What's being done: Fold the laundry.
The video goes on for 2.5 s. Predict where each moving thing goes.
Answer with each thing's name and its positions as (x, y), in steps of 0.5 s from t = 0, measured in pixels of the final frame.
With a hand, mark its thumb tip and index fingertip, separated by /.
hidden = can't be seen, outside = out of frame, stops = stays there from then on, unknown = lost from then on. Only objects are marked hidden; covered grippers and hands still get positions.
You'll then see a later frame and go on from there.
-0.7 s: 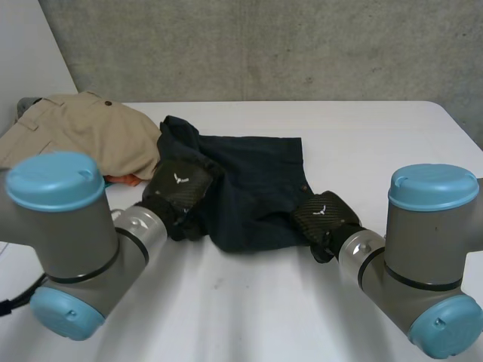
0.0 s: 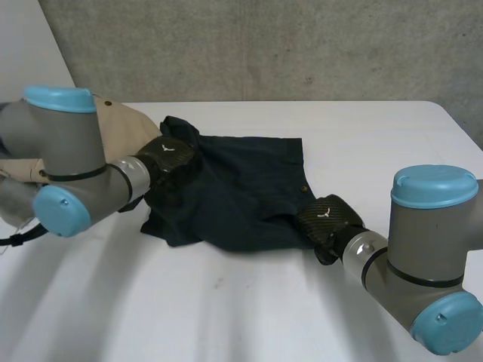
dark navy shorts: (229, 189) (229, 189) (231, 187) (264, 246) (253, 119) (243, 108)
left robot hand: (181, 192)/(201, 160) (192, 151)/(221, 122) (201, 177)/(219, 158) (165, 279)/(178, 254) outside (181, 181)/(191, 157)
right robot hand: (306, 236)/(294, 221) (310, 235)/(300, 219) (323, 219)/(312, 203) (366, 278)/(351, 262) outside (312, 175)/(300, 158)

